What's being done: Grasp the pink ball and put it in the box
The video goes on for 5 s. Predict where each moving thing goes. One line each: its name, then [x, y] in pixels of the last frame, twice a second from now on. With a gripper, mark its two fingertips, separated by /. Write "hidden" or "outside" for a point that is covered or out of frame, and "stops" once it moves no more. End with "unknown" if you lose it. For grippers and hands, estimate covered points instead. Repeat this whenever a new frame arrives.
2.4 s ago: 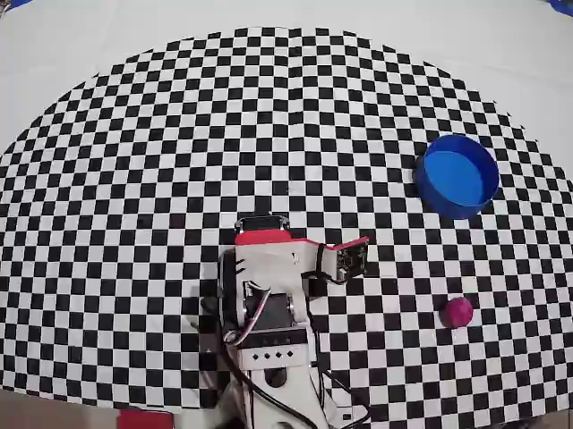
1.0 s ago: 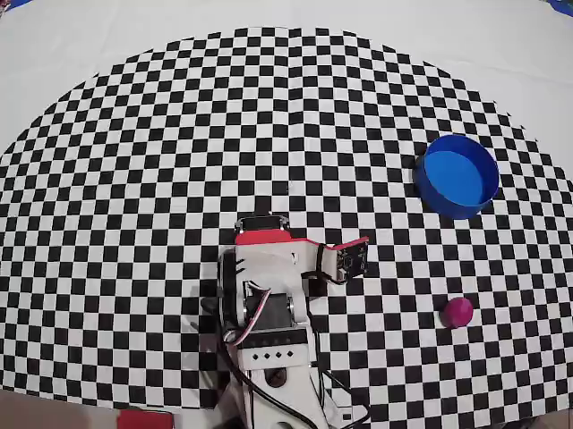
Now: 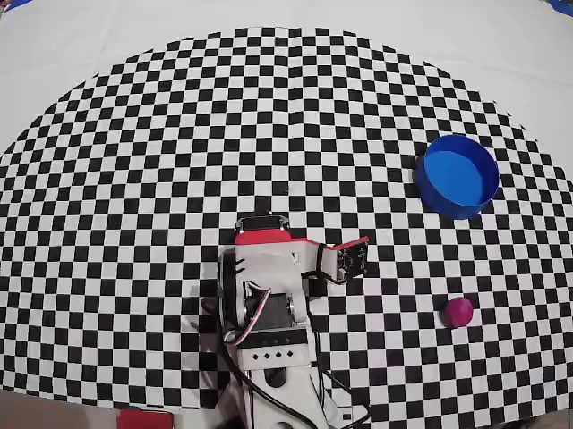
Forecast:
gripper: [267, 191]/[266, 191] [267, 191]/[266, 191] [267, 191]/[266, 191] [267, 191]/[266, 191] [264, 191]/[264, 191] [264, 191]/[264, 191] [265, 158]/[265, 158] [268, 121]/[268, 121] [279, 121]/[278, 121] [299, 121]/[266, 115] [308, 117]/[270, 116]

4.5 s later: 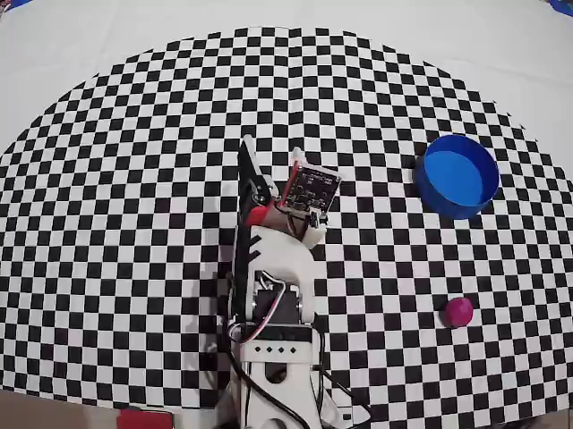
gripper: [299, 121]/[266, 115] [308, 117]/[270, 116] [335, 118]/[297, 113] [391, 129]/[354, 116] [443, 151]/[408, 131] [491, 190]/[461, 163] [526, 235]/[502, 202] [539, 259]/[519, 224] [540, 265]/[521, 229] [540, 277]/[523, 242] [536, 284]/[520, 250]

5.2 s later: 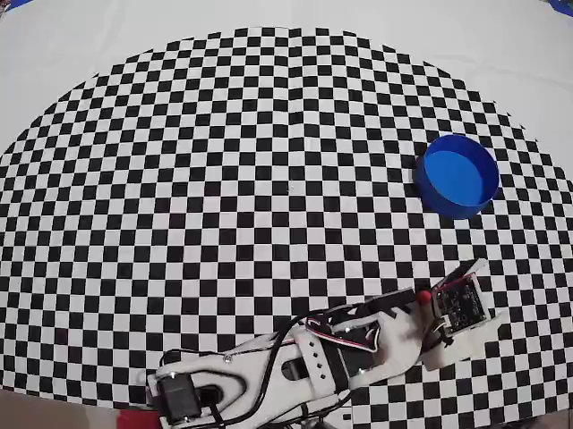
gripper: [537, 288]/[521, 254] [530, 294]/[516, 261] [527, 300]/[513, 268] [522, 304]/[508, 272] [517, 307]/[503, 276] [510, 311]/[497, 280] [508, 312]/[494, 281] [514, 310]/[500, 279] stops

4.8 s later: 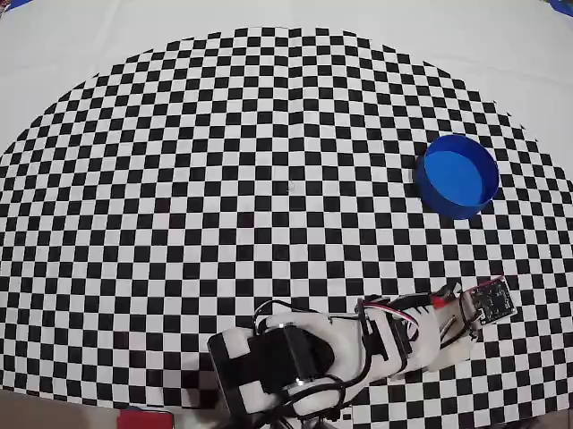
gripper: [514, 311]/[501, 282] [516, 310]/[503, 281] [512, 311]/[499, 282] [512, 309]/[499, 280] [509, 311]/[496, 282] [513, 309]/[500, 281] [515, 308]/[502, 280] [514, 309]/[501, 280] [514, 309]/[501, 280] [514, 309]/[507, 294] [522, 304]/[516, 289]

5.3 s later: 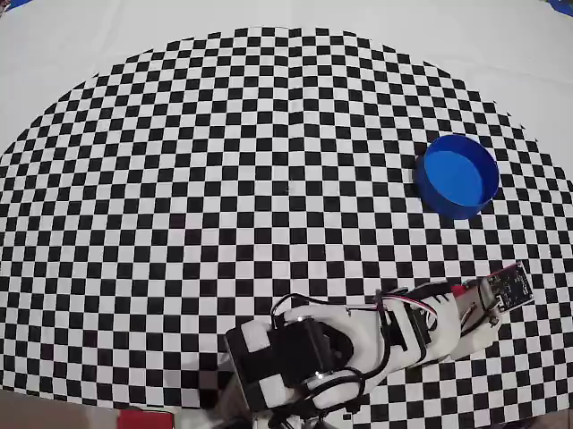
gripper: [535, 296]/[528, 280] [551, 285]/[544, 269] [559, 279]/[551, 262] [564, 276]/[556, 259] [559, 265]/[551, 248] [539, 226]/[527, 210] [513, 193]/[500, 179] [495, 174]/[480, 162] [488, 172]/[473, 160] [491, 164]/[476, 152] [494, 162]/[480, 150]

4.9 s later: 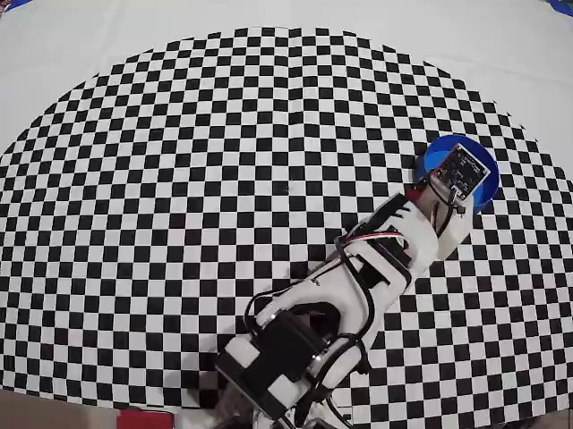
gripper: [493, 163]/[479, 151] [498, 156]/[484, 144] [501, 153]/[487, 142] [501, 145]/[487, 135] [502, 140]/[488, 130] [504, 138]/[490, 128] [506, 136]/[492, 126] [505, 137]/[492, 127] [505, 138]/[491, 128] [505, 138]/[491, 128] [506, 135]/[481, 116]

